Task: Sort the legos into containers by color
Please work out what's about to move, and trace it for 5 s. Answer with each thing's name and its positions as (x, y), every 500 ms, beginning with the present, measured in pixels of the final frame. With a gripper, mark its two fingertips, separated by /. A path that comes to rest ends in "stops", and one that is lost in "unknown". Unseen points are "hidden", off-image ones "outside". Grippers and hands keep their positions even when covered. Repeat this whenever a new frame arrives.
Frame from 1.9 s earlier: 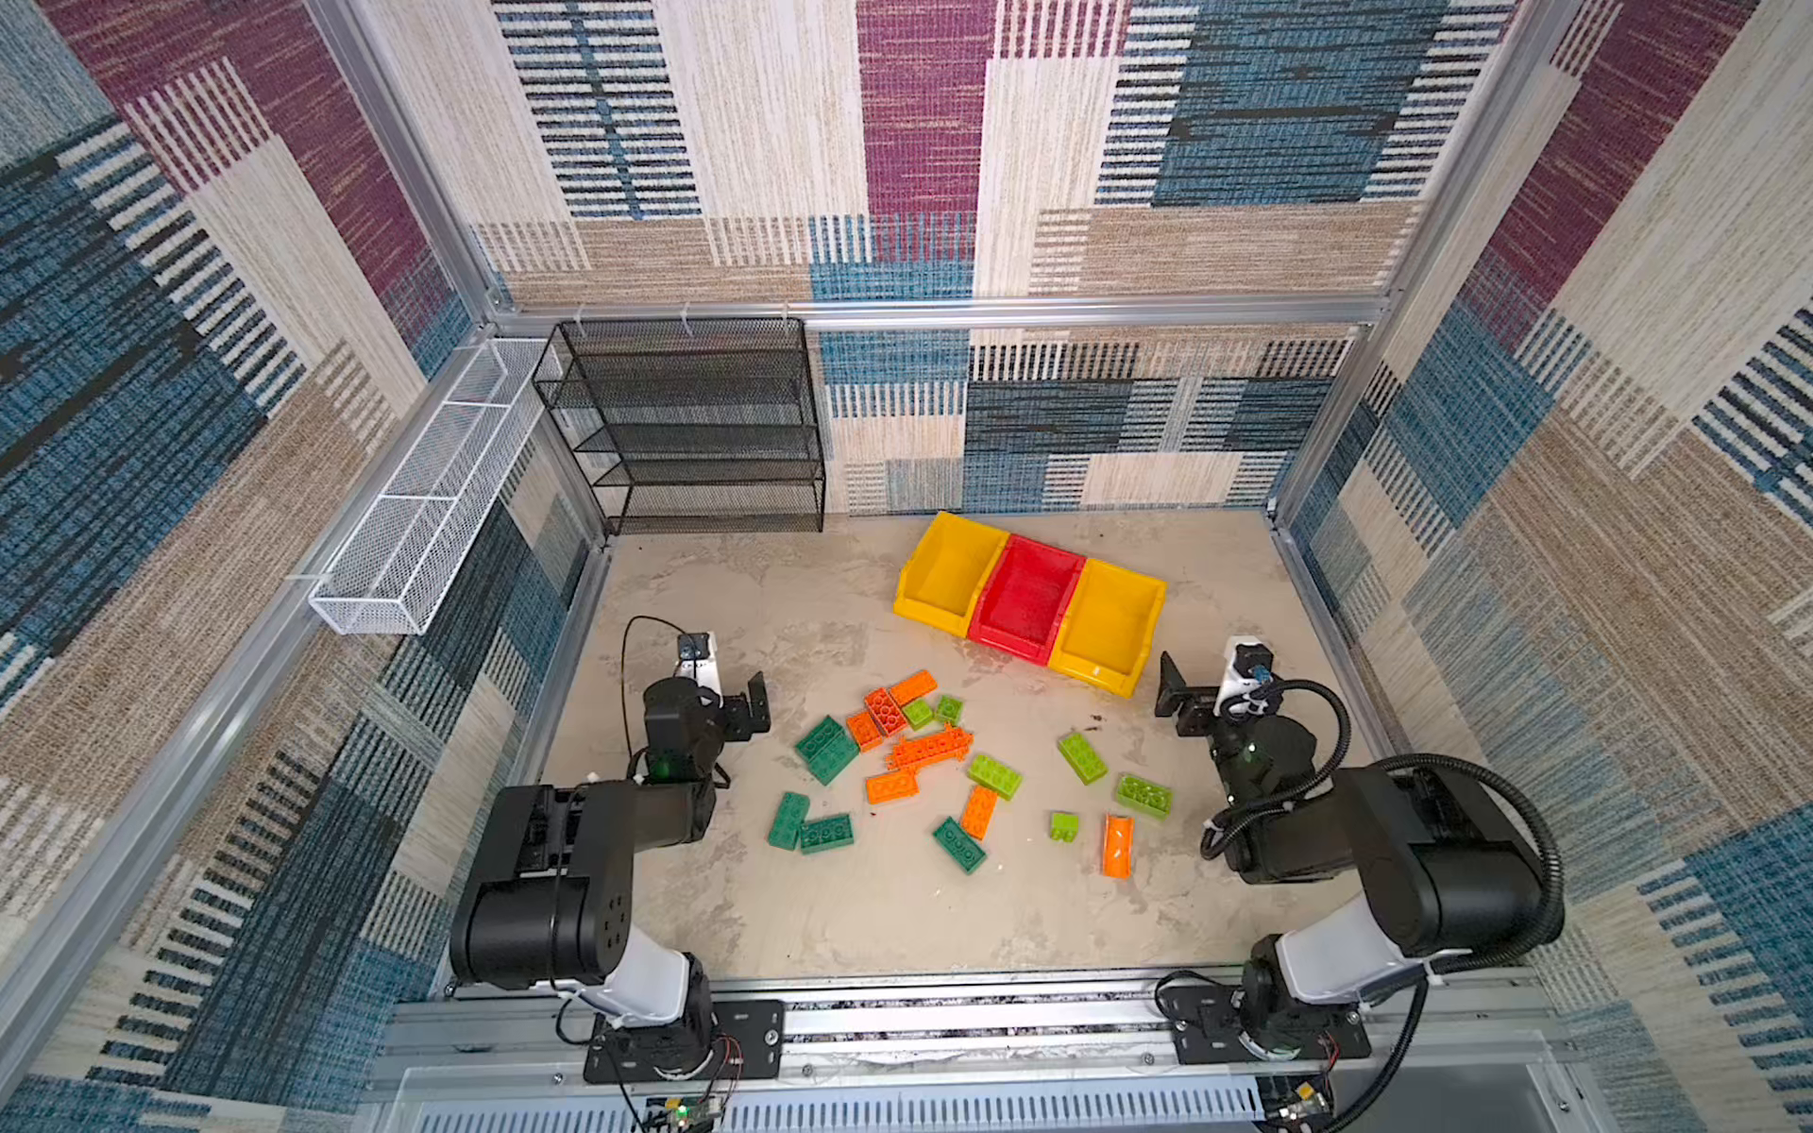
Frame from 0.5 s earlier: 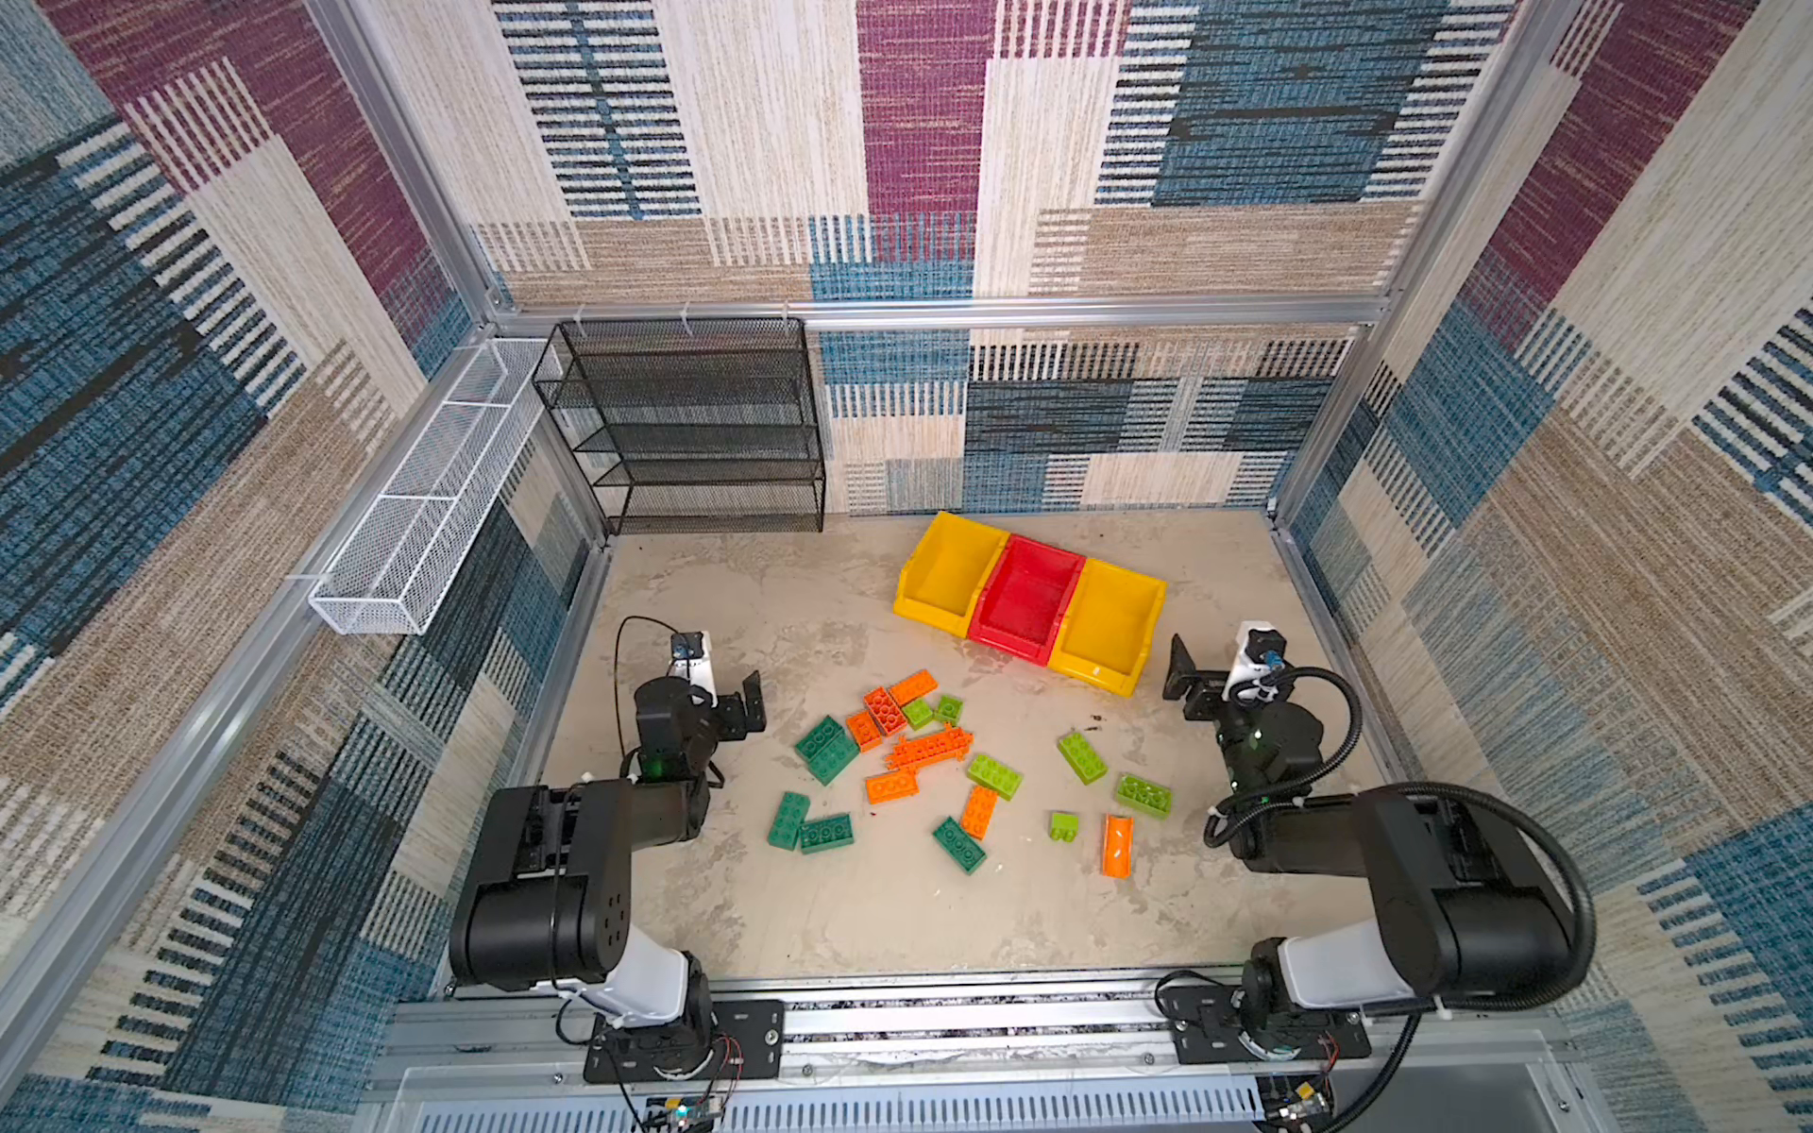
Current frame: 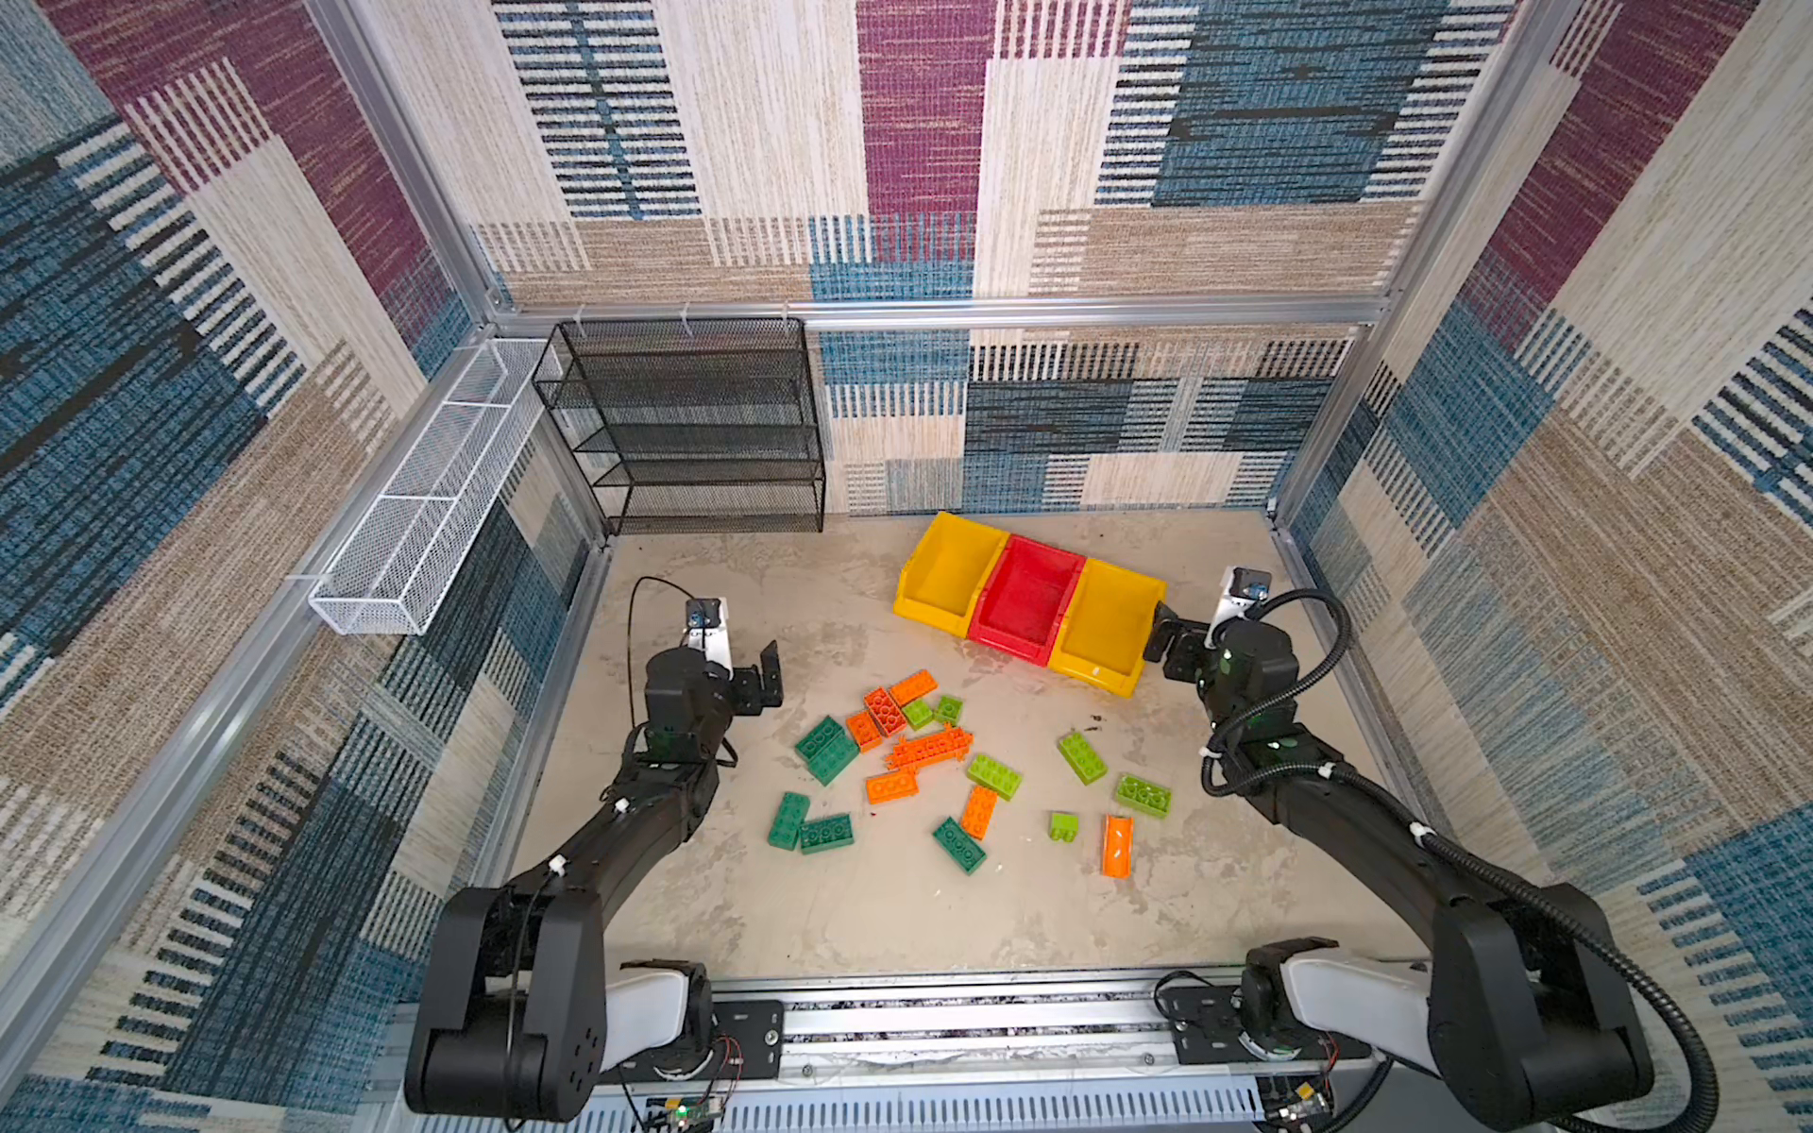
long lime green brick: (1079, 756) (1079, 756) (1079, 756) (1082, 756) hidden hidden hidden hidden (1113, 632) stops
left gripper: (731, 651)/(773, 643) (844, 683)/(884, 674) (878, 765)/(918, 759) (887, 759)/(924, 756) (895, 745)/(929, 742) (906, 722)/(941, 719) (903, 724)/(937, 721) (899, 738)/(934, 735) (895, 768)/(932, 765) stops
right gripper: (1159, 603)/(1201, 617) (1085, 680)/(1119, 680) (1062, 734)/(1093, 719) (1068, 753)/(1093, 739) (1062, 722)/(1088, 708) (1074, 609)/(1099, 598) (1086, 609)/(1117, 601) (1100, 656)/(1133, 646) (1116, 766)/(1144, 746) (1116, 787)/(1136, 762) (1114, 781)/(1132, 758)

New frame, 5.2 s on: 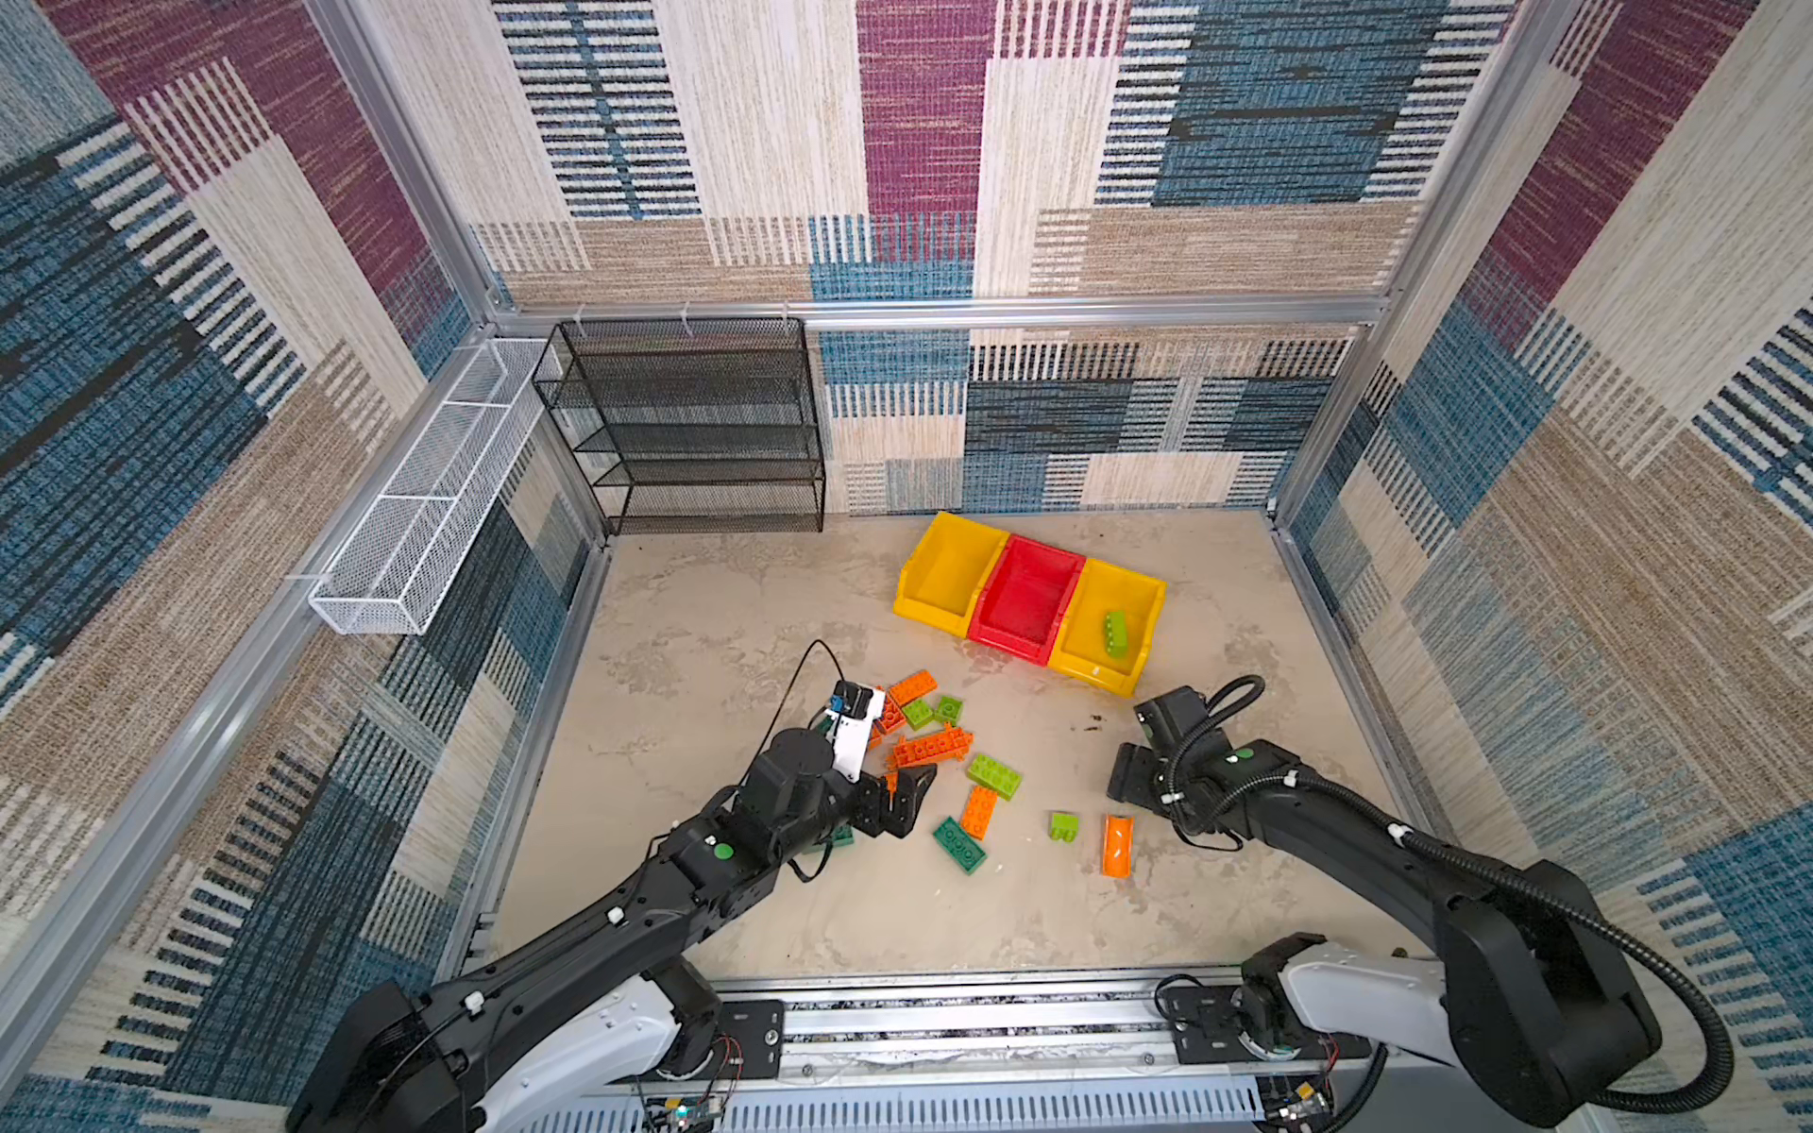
left gripper: (901, 770)/(938, 768) (901, 770)/(938, 768) (911, 754)/(946, 753) (921, 738)/(955, 738) (924, 725)/(957, 722) (884, 765)/(921, 762) (861, 782)/(898, 776) (870, 778)/(906, 776) (884, 768)/(920, 766) (906, 749)/(941, 749) (916, 742)/(950, 742)
right gripper: (1113, 779)/(1130, 756) (1105, 773)/(1122, 751) (1093, 697)/(1109, 674) (1082, 625)/(1096, 602) (1077, 606)/(1099, 581) (980, 725)/(1009, 700) (955, 776)/(983, 748) (975, 772)/(993, 750) (1002, 746)/(1019, 724) (1050, 655)/(1067, 634) (1075, 607)/(1096, 586)

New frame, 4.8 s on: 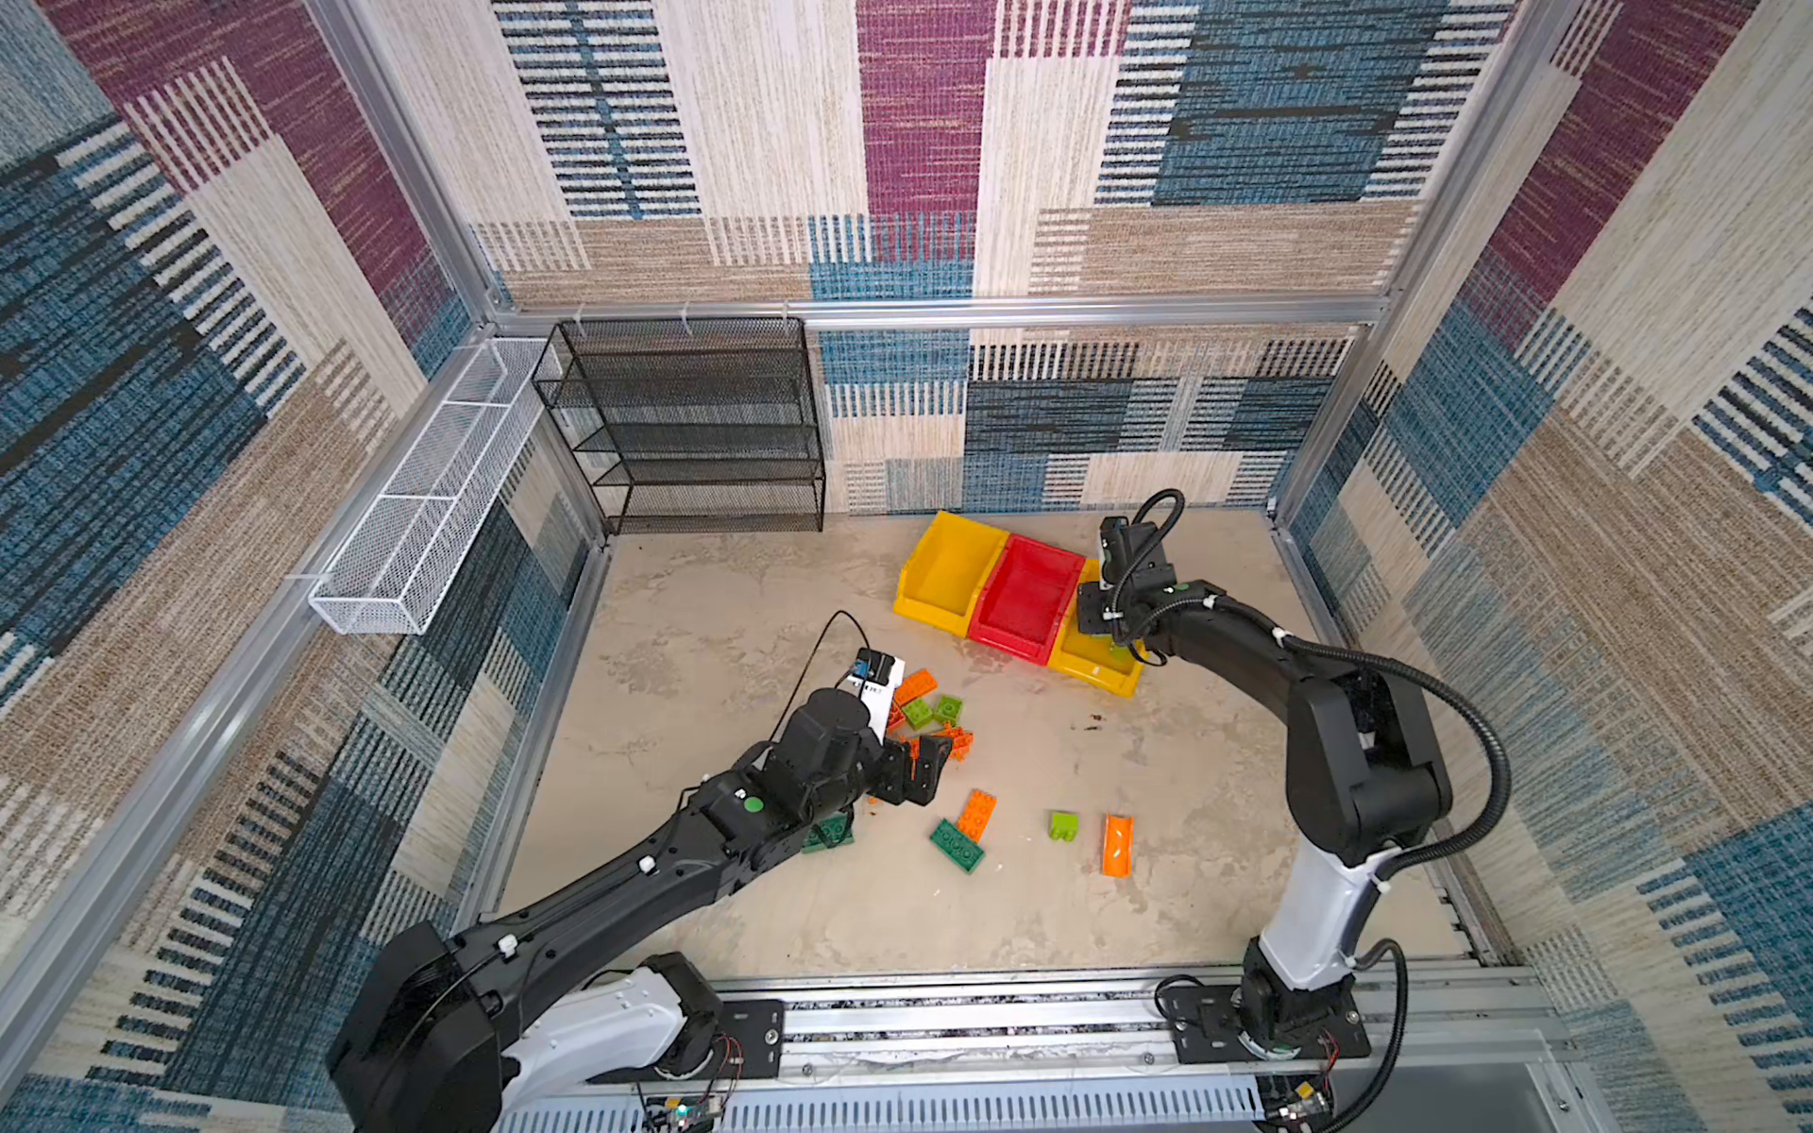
small lime green brick: (1062, 824) (1062, 824) (1062, 824) hidden hidden hidden hidden hidden (1113, 606) stops
left gripper: (918, 739)/(952, 739) (915, 745)/(949, 745) (889, 787)/(929, 785) (885, 798)/(925, 795) (887, 802)/(927, 799) (895, 796)/(934, 796) (924, 772)/(961, 776) (936, 753)/(973, 757) (912, 765)/(946, 768) (864, 793)/(904, 790) (861, 799)/(901, 793)
right gripper: (1077, 606)/(1093, 586) (1074, 609)/(1099, 586) (1031, 768)/(1057, 745) (1041, 802)/(1067, 781) (1047, 816)/(1071, 799) (1040, 795)/(1063, 781) (1081, 659)/(1104, 647) (1090, 605)/(1116, 591) (986, 657)/(1011, 640) (941, 688)/(966, 671) (929, 697)/(955, 683)

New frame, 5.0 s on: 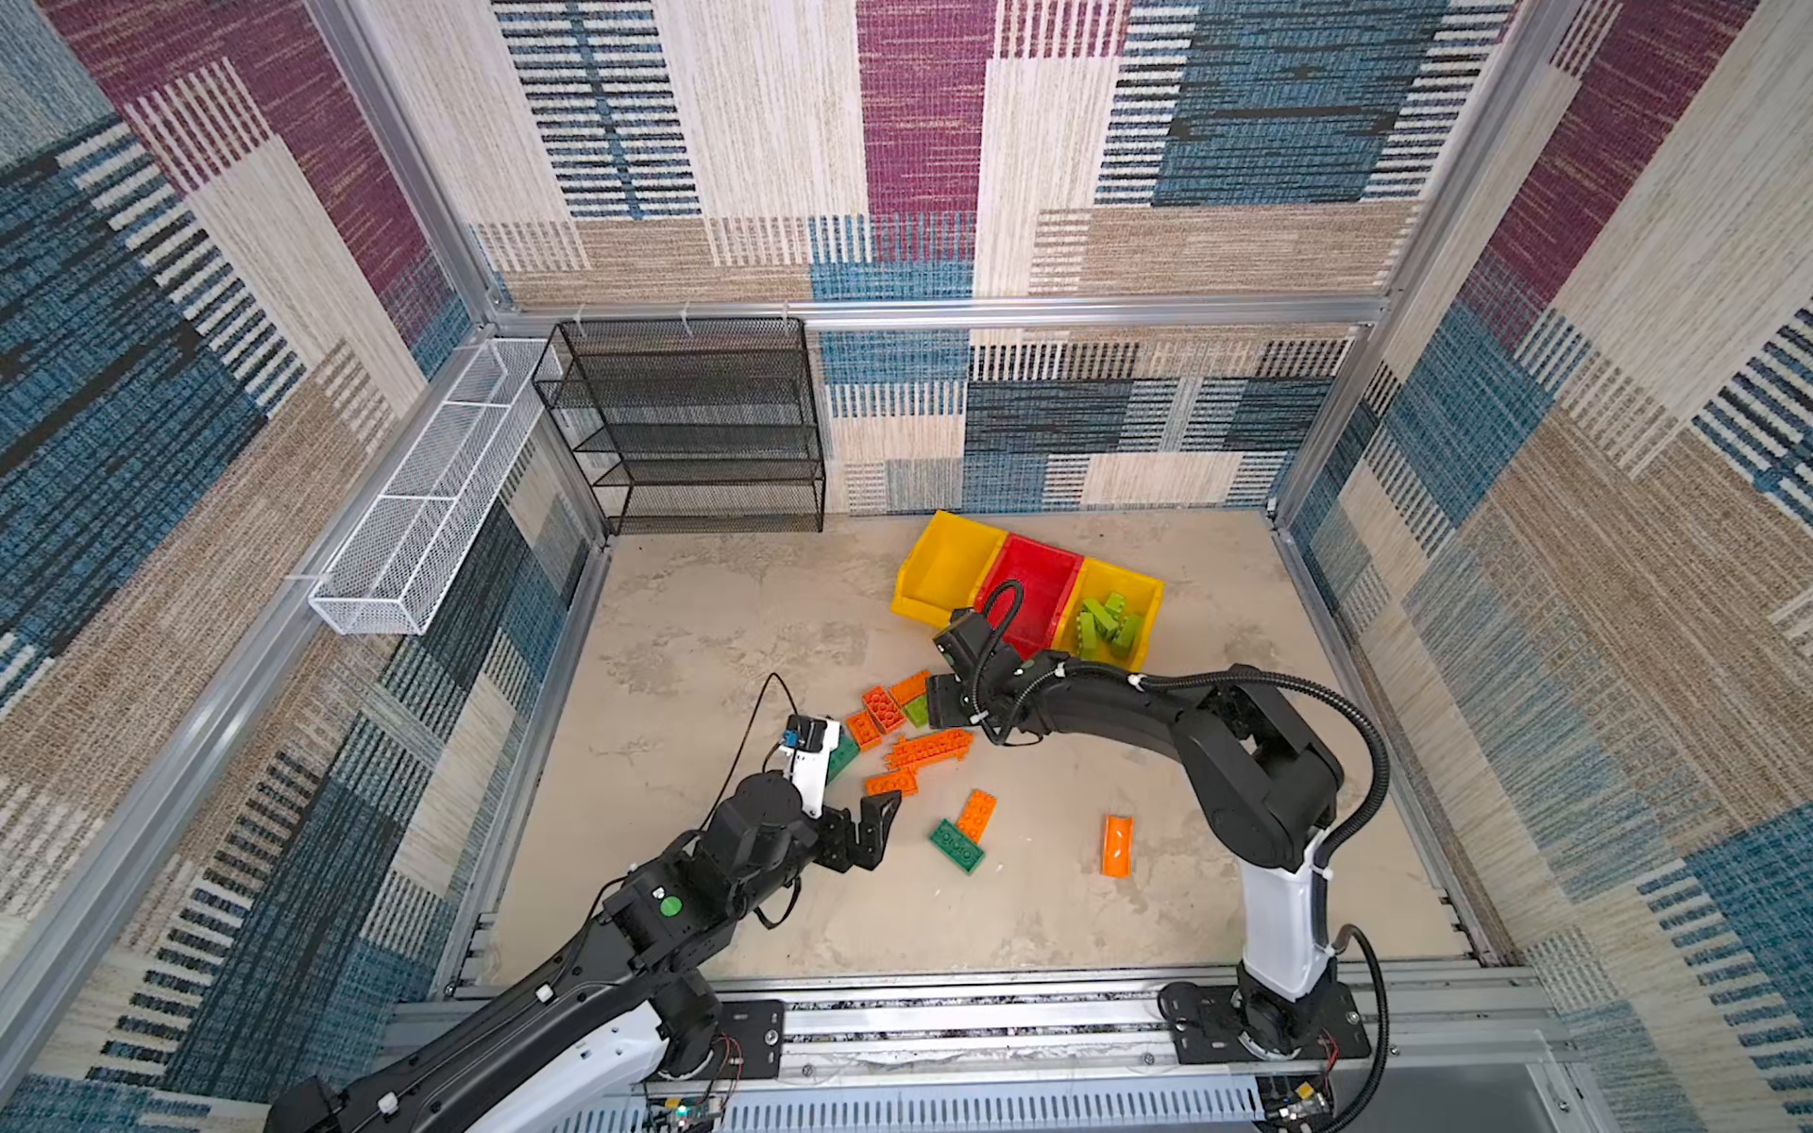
left gripper: (861, 799)/(901, 793) (861, 799)/(901, 793) (861, 799)/(901, 793) (861, 797)/(901, 793) (866, 796)/(903, 793) (872, 793)/(909, 790) (875, 790)/(912, 788) (908, 766)/(941, 768) (941, 742)/(976, 745) (903, 770)/(942, 768) (861, 798)/(901, 794)
right gripper: (929, 697)/(955, 683) (943, 701)/(966, 687) (959, 707)/(981, 692) (961, 710)/(984, 696) (989, 711)/(1012, 697) (992, 703)/(1014, 689) (989, 718)/(1011, 704) (1053, 649)/(1075, 635) (1073, 610)/(1098, 594) (980, 653)/(1005, 636) (932, 695)/(955, 680)

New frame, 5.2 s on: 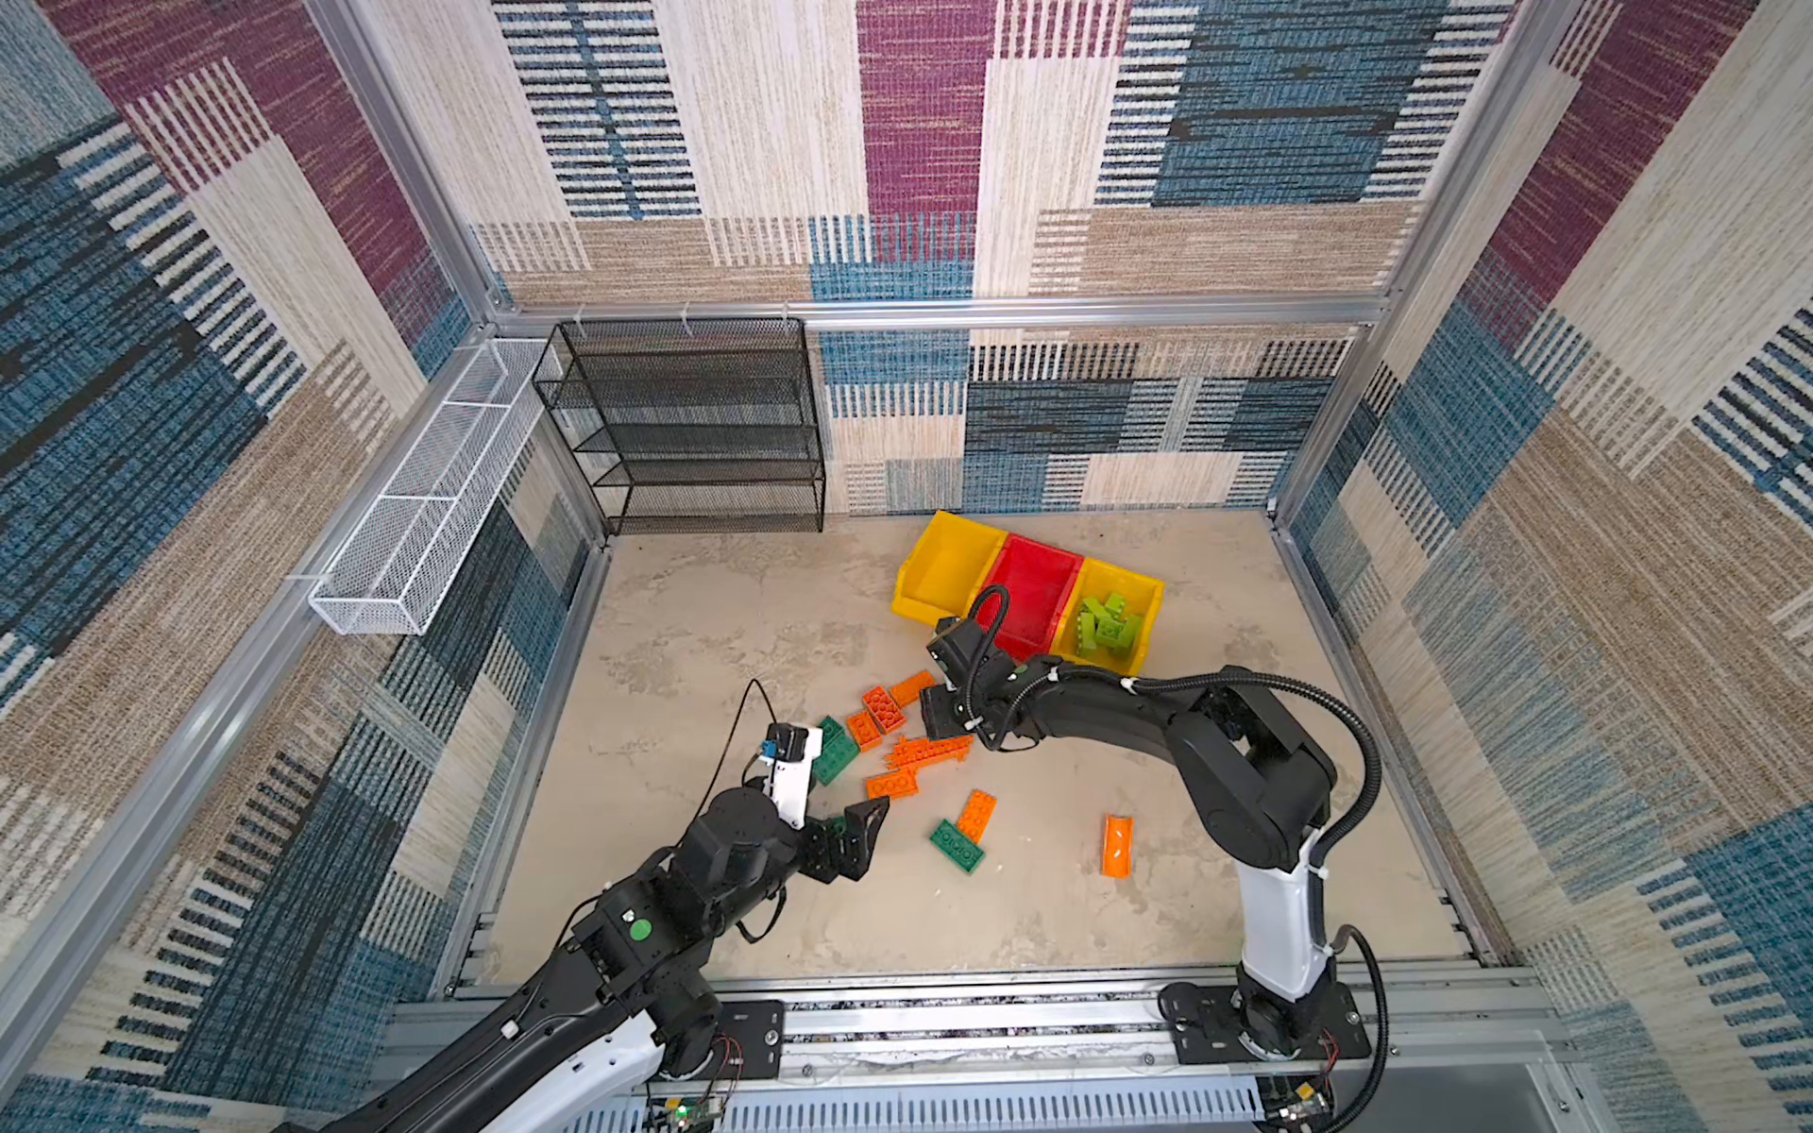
dark green brick: (957, 844) (957, 844) (957, 844) (957, 844) (957, 844) (957, 844) (957, 844) (957, 844) hidden hidden (1028, 598)
left gripper: (847, 807)/(887, 802) (853, 804)/(892, 802) (914, 761)/(951, 763) (947, 731)/(983, 737) (931, 747)/(965, 750) (886, 793)/(922, 791) (844, 830)/(881, 822) (817, 844)/(855, 833) (805, 850)/(844, 839) (797, 852)/(836, 841) (846, 765)/(875, 762)
right gripper: (924, 708)/(946, 694) (955, 677)/(977, 663) (1074, 619)/(1097, 603) (1096, 599)/(1124, 581) (1073, 633)/(1105, 612) (1029, 734)/(1064, 712) (981, 816)/(1016, 792) (937, 848)/(965, 823) (927, 841)/(949, 819) (937, 799)/(957, 779) (1009, 600)/(1029, 583)

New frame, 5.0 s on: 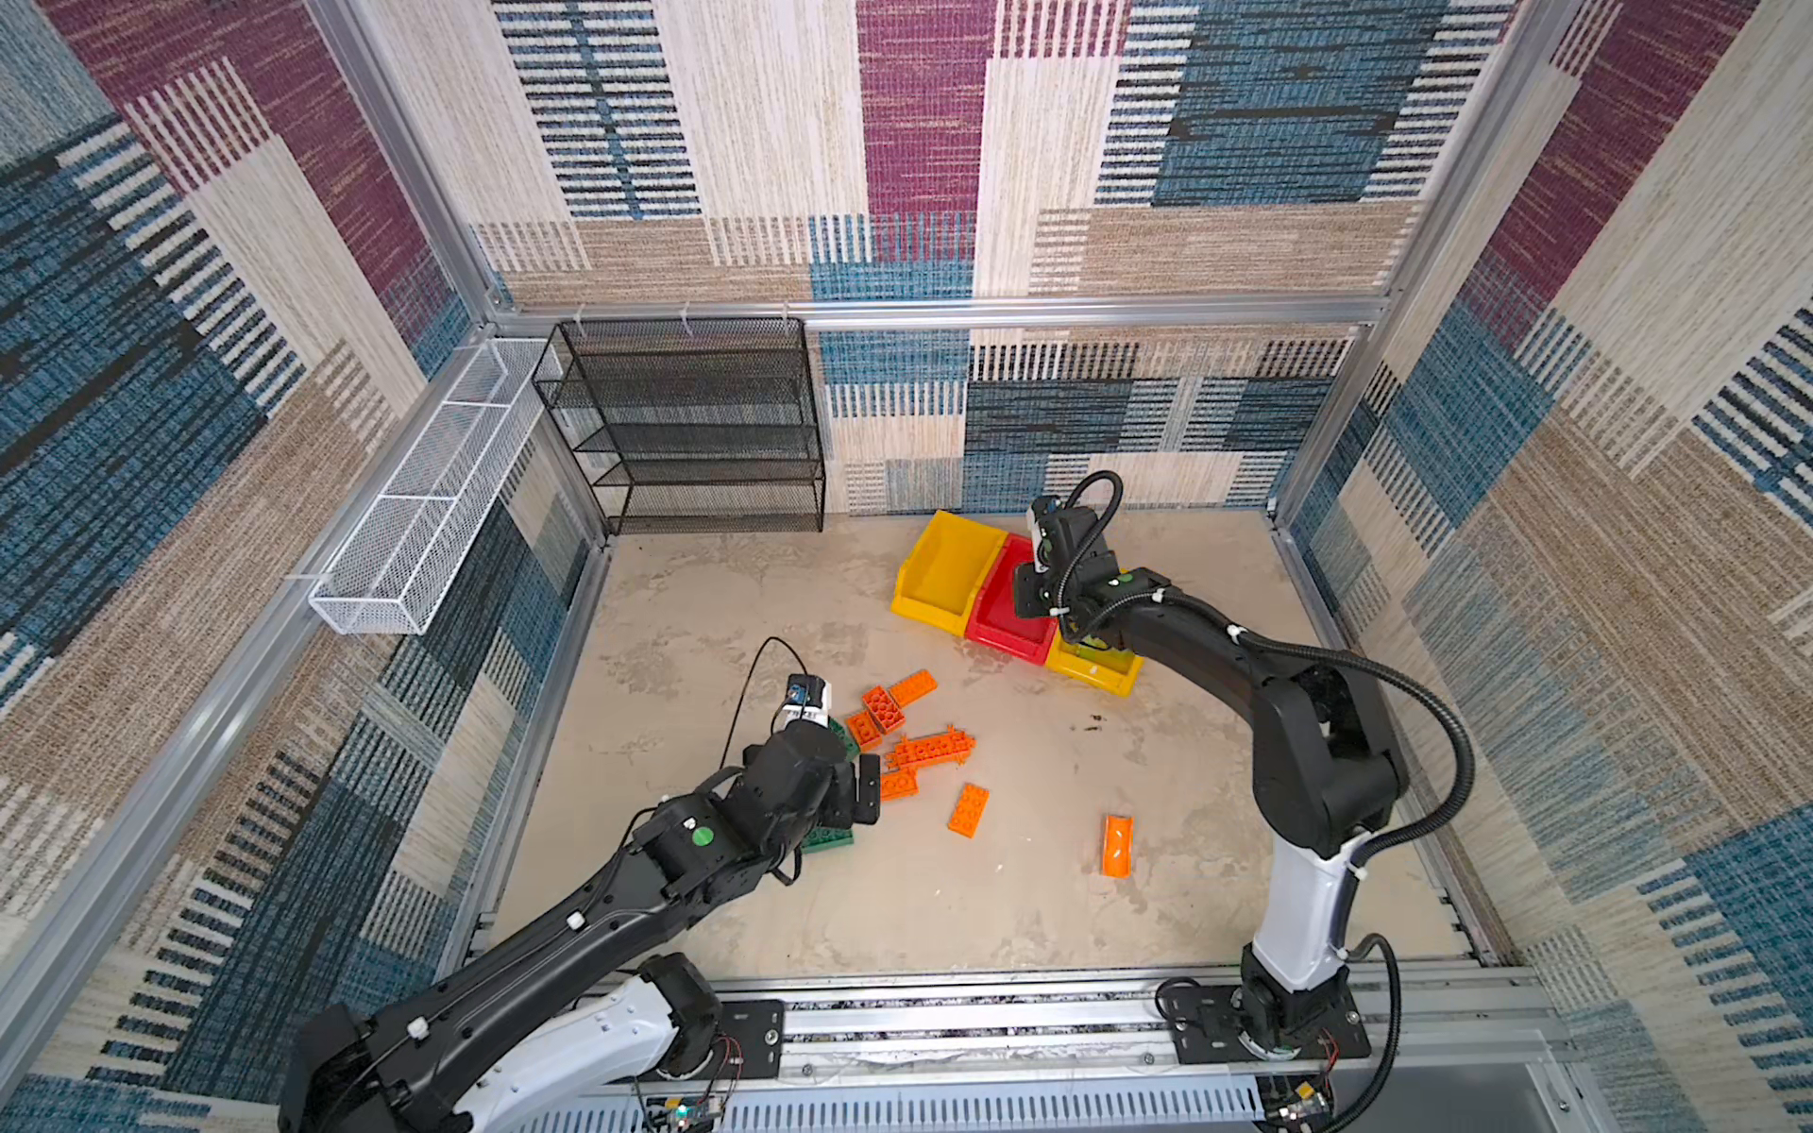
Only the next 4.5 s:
left gripper: (850, 759)/(878, 756) (826, 717)/(853, 711) (819, 722)/(847, 722) (828, 733)/(855, 739) (862, 742)/(889, 750) (888, 744)/(913, 756) (879, 739)/(899, 753) (867, 731)/(887, 746) stops
right gripper: (1014, 586)/(1034, 569) (1006, 560)/(1031, 542) (996, 587)/(1034, 567) (1004, 638)/(1043, 619) (1015, 653)/(1055, 637) (1028, 658)/(1068, 644) (1041, 662)/(1080, 648) stops

